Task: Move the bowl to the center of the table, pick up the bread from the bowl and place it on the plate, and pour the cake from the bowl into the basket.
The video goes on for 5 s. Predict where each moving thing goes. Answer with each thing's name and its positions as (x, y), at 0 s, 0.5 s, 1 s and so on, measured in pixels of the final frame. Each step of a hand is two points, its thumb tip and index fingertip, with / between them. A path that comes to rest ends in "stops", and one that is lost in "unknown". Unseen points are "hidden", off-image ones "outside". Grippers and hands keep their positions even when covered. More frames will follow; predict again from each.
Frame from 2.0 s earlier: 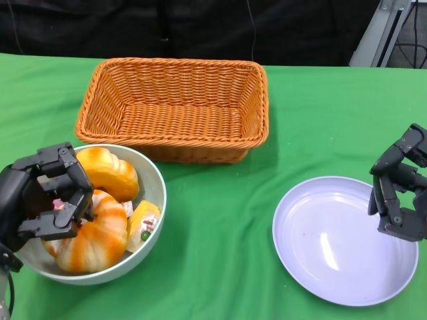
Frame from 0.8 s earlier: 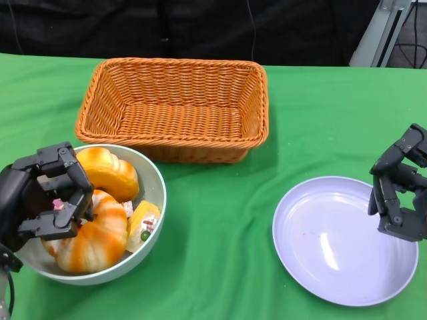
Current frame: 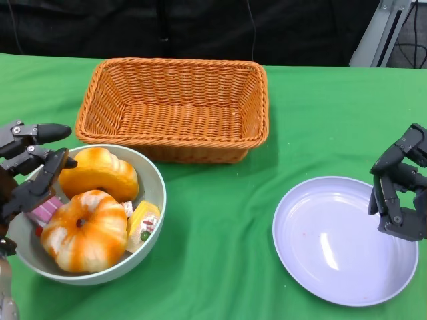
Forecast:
pale green bowl: (87, 214) (87, 214) (87, 214) (87, 214) (88, 214) (92, 215) (107, 219) (118, 222) (136, 224) (152, 225) (177, 229)
orange and white striped ring bread: (85, 232) (85, 232) (85, 232) (85, 232) (85, 232) (89, 233) (104, 237) (116, 239) (132, 241) (148, 243) (173, 246)
golden ring bread: (99, 179) (99, 179) (99, 179) (99, 179) (99, 179) (101, 179) (111, 183) (121, 186) (136, 187) (151, 189) (173, 192)
purple-pink striped cake slice: (47, 214) (47, 214) (47, 214) (47, 214) (47, 214) (51, 216) (62, 220) (73, 224) (88, 224) (104, 224) (128, 228)
yellow cake slice with green berry: (141, 226) (141, 226) (141, 226) (141, 226) (142, 226) (146, 227) (159, 229) (171, 231) (186, 234) (201, 236) (224, 238)
chocolate cake slice with white top: (113, 215) (113, 215) (113, 215) (113, 215) (114, 215) (117, 216) (129, 218) (139, 220) (153, 223) (167, 224) (189, 227)
left robot hand: (65, 150)/(69, 131) (54, 150)/(48, 119) (45, 167)/(29, 130) (39, 183)/(17, 149) (48, 189)/(29, 162) (58, 191)/(44, 169) (67, 192)/(54, 175) (77, 196)/(64, 180) (91, 189)/(80, 181) (107, 186)/(96, 182) (126, 188)/(117, 187)

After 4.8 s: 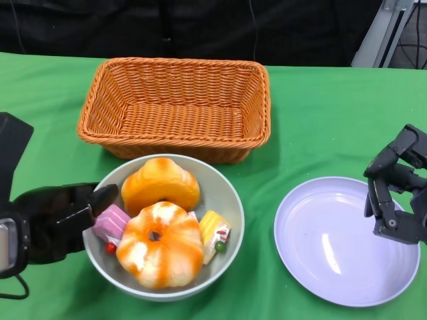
pale green bowl: (163, 227) (196, 231) (216, 233) (206, 234) (203, 234) stops
orange and white striped ring bread: (160, 245) (193, 248) (209, 250) (202, 251) stops
golden ring bread: (161, 191) (191, 193) (209, 194) (202, 196) stops
purple-pink striped cake slice: (115, 227) (147, 229) (164, 229) (157, 232) stops
yellow cake slice with green berry: (212, 237) (242, 241) (258, 243) (253, 242) stops
chocolate cake slice with white top: (177, 226) (207, 229) (223, 231) (218, 231) (216, 231) (216, 231) (216, 231) (216, 231) (216, 231) (216, 231) hidden
left robot hand: (117, 188)/(105, 187) (141, 189)/(135, 187) (155, 190)/(153, 186) (132, 187)/(125, 168) (115, 182)/(110, 149) (103, 181)/(108, 153) (96, 180)/(106, 165) (94, 178)/(104, 171) (96, 178)/(106, 171) (99, 177)/(108, 171) (100, 177)/(109, 171)
right robot hand: (371, 179)/(365, 175) (369, 181)/(363, 176) (368, 182)/(361, 177) (367, 182)/(360, 178) (367, 185)/(360, 181) (360, 190)/(351, 184) (324, 210)/(304, 183) (280, 237)/(246, 182) (260, 247)/(220, 193) (240, 258)/(194, 204) (246, 268)/(190, 224)

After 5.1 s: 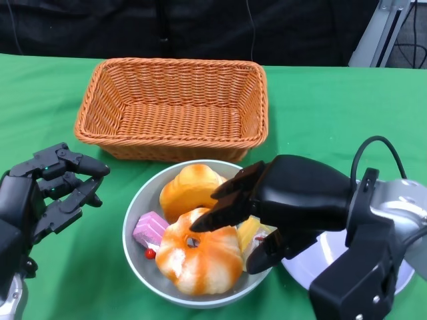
pale green bowl: (203, 234) (203, 234) (203, 234) (203, 234) (201, 234) (199, 232) stops
orange and white striped ring bread: (199, 251) (199, 251) (199, 251) (198, 252) (196, 253) (194, 251) (191, 247) (184, 209) (197, 209) (260, 215) (290, 213)
yellow cake slice with green berry: (252, 242) (252, 242) hidden hidden hidden hidden hidden (242, 243) stops
left robot hand: (100, 177)/(109, 171) (99, 176)/(108, 169) (100, 178)/(109, 171) (97, 178)/(109, 173) (94, 177)/(110, 173) (95, 177)/(110, 173) (96, 178)/(111, 173) (96, 179)/(111, 175) (95, 180)/(109, 175) (90, 179)/(105, 174) (89, 178)/(102, 173)
right robot hand: (248, 270)/(191, 229) (260, 275)/(203, 243) (249, 275)/(194, 243) (238, 276)/(186, 245) (230, 278)/(181, 249) (224, 275)/(180, 247) (221, 270)/(181, 243) (217, 241)/(179, 204) (232, 245)/(193, 202) (293, 254)/(256, 211) (322, 252)/(287, 210)

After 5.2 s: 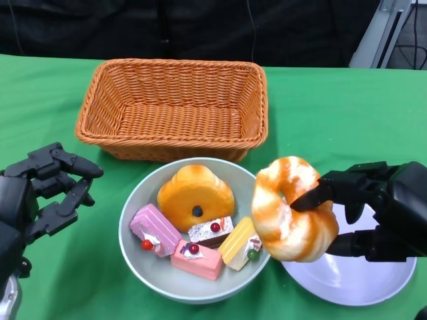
orange and white striped ring bread: (294, 209) (310, 208) (320, 204) (328, 203) (318, 217) (316, 223) (315, 228) (314, 233) (320, 235) stops
right robot hand: (325, 249)/(291, 207) (338, 245)/(307, 203) (347, 239)/(317, 198) (354, 237)/(326, 197) (344, 248)/(316, 209) (342, 253)/(312, 213) (341, 256)/(309, 216) (341, 259)/(307, 218) (347, 257)/(312, 221) (350, 237)/(313, 198) (317, 235)/(281, 181)

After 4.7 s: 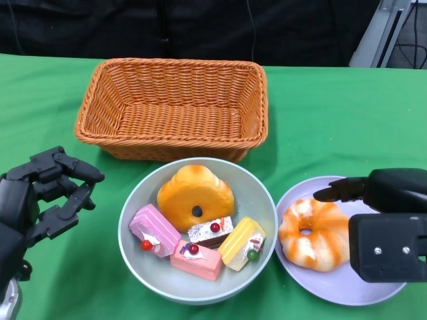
golden ring bread: (196, 199) (196, 199) (196, 199) (196, 199) (196, 199) (197, 198) (198, 195) (193, 196) (189, 201) (190, 206) (192, 210)
purple-pink striped cake slice: (155, 230) (155, 230) (155, 230) (155, 230) (155, 230) (155, 226) (155, 220) (155, 226) (158, 235) (158, 241) (158, 245)
right robot hand: (354, 237)/(314, 195) (292, 234)/(259, 171) (241, 226)/(213, 155) (213, 218)/(188, 157) (204, 220)/(178, 166) (203, 220)/(177, 168) (206, 221)/(181, 169) (198, 224)/(173, 171) (190, 216)/(167, 177) (196, 225)/(169, 189) (205, 239)/(173, 202)

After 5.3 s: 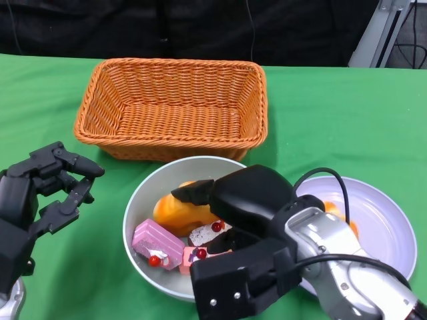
pale green bowl: (202, 229) (202, 229) (202, 229) (208, 222) (209, 219) (209, 225) stops
golden ring bread: (192, 209) (195, 214) (198, 219) (207, 213) (206, 210) (202, 214) (192, 189) (216, 182) (261, 188) (301, 193) (332, 189)
purple-pink striped cake slice: (158, 245) (158, 245) (158, 243) (165, 237) (167, 237) (168, 248) stops
yellow cake slice with green berry: hidden hidden hidden hidden hidden (250, 236) (248, 223) stops
salmon pink cake slice: (204, 261) (204, 261) (204, 261) (210, 254) (213, 251) (215, 258) stops
left robot hand: (90, 177)/(103, 173) (90, 177)/(103, 173) (90, 177)/(103, 173) (91, 177)/(104, 173) (90, 177)/(103, 173) (90, 177)/(103, 173) (90, 177)/(103, 173) (88, 177)/(101, 173) (84, 177)/(97, 172) (80, 177)/(93, 173) (78, 177)/(92, 172)
right robot hand: (202, 248)/(171, 193) (202, 249)/(167, 187) (199, 253)/(169, 207) (210, 243)/(179, 197) (206, 237)/(178, 193) (199, 236)/(170, 201) (195, 212)/(169, 173) (224, 207)/(199, 163) (274, 215)/(251, 167) (312, 220)/(293, 172) (337, 215)/(322, 169)

